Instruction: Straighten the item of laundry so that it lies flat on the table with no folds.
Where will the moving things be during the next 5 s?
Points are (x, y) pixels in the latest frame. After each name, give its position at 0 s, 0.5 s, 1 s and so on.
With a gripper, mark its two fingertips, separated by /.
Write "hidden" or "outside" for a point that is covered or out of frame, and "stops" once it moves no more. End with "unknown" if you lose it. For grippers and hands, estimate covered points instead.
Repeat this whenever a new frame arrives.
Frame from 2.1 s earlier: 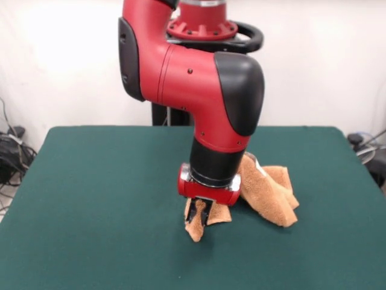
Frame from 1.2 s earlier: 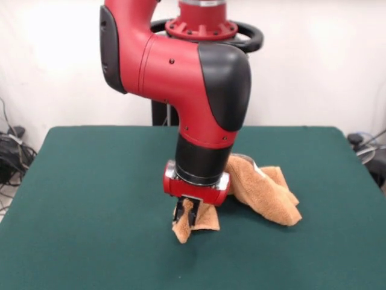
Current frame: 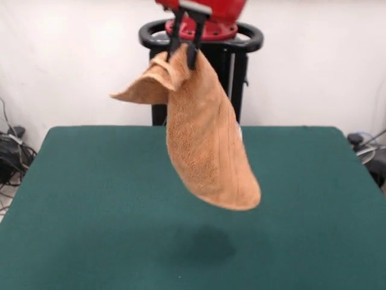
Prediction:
orange towel: (198, 132) (153, 193) (103, 258) stops
gripper: (184, 70)/(183, 69) (145, 105)/(138, 103) (151, 124)/(119, 114) (155, 131)/(123, 122) (168, 178)/(141, 170) (180, 199)/(156, 194) (187, 202)/(163, 198) (186, 224)/(162, 220) (187, 237)/(164, 233) (188, 240)/(165, 236) (188, 243)/(166, 239)

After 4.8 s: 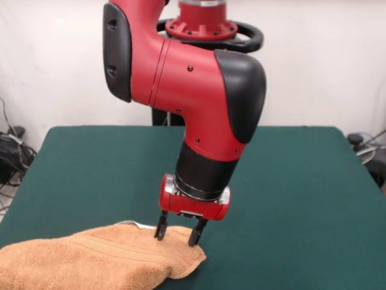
orange towel: (103, 260) (103, 260) (102, 261) (102, 262) (102, 262) (102, 262) (102, 264) (102, 268) stops
gripper: (189, 243)/(166, 239) (186, 245)/(163, 242) (173, 251)/(172, 251) (174, 252)/(174, 252) (182, 253)/(168, 251) (186, 255)/(163, 252) (189, 264)/(165, 260) (186, 289)/(172, 286) outside outside outside

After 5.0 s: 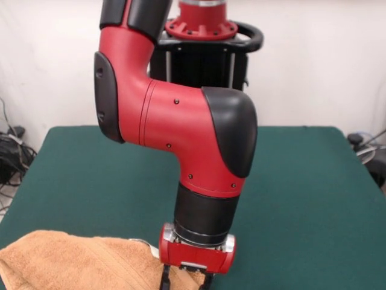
gripper: outside outside (205, 265)/(182, 262) (203, 213)/(182, 209) (187, 204)/(165, 200) (174, 204)/(152, 199) (164, 173)/(144, 167) (161, 168)/(141, 161) (163, 176)/(142, 170) (176, 202)/(154, 196) (210, 218)/(184, 214)

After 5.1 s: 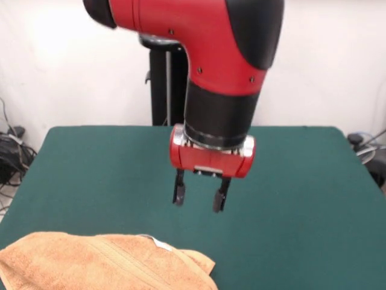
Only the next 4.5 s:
gripper: (213, 209)/(186, 205) (233, 186)/(203, 182) (287, 189)/(255, 185) (296, 224)/(267, 221) (270, 237)/(244, 235) (249, 247)/(224, 244) (209, 273)/(183, 269) outside outside outside/(193, 286)

